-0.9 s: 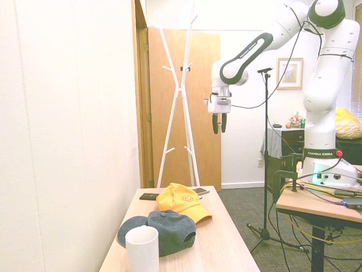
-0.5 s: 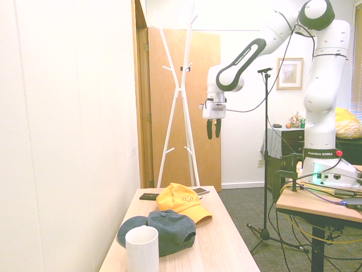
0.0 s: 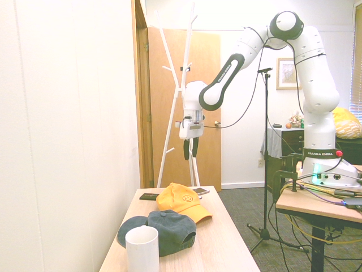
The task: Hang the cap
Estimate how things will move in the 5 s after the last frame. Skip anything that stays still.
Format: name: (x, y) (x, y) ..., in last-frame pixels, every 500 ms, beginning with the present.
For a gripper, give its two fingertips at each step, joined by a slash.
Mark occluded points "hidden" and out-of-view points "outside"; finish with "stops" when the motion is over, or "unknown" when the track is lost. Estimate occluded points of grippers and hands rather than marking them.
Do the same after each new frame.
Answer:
yellow smiley cap: (183, 203) (183, 203) (183, 203) (183, 203) (184, 204) (184, 204) (173, 192) (172, 167) (175, 138) (188, 118) (191, 105)
robot gripper: (187, 160)/(195, 157) (169, 179)/(178, 175) (166, 186)/(175, 181) (168, 189)/(174, 185) (172, 188)/(175, 187) (173, 188)/(175, 187) (166, 172)/(168, 171) (169, 146)/(171, 145) (174, 118)/(175, 117) (187, 99)/(189, 98) (190, 87)/(192, 87)

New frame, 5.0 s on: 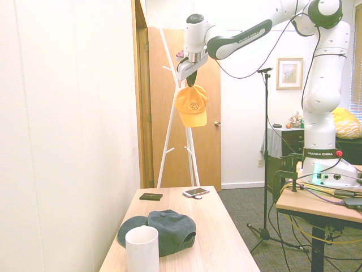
yellow smiley cap: (191, 105) (191, 93) (190, 80) (189, 72) (188, 63) (187, 65) (187, 72) (188, 80) (188, 86) stops
robot gripper: (190, 87)/(192, 87) (189, 75)/(191, 75) (189, 63)/(191, 62) (187, 54)/(189, 53) (187, 45)/(189, 45) (186, 48)/(188, 48) (184, 58)/(186, 57) (183, 69)/(184, 68) (181, 77)/(183, 76) (180, 78)/(184, 75) (179, 82)/(187, 76)

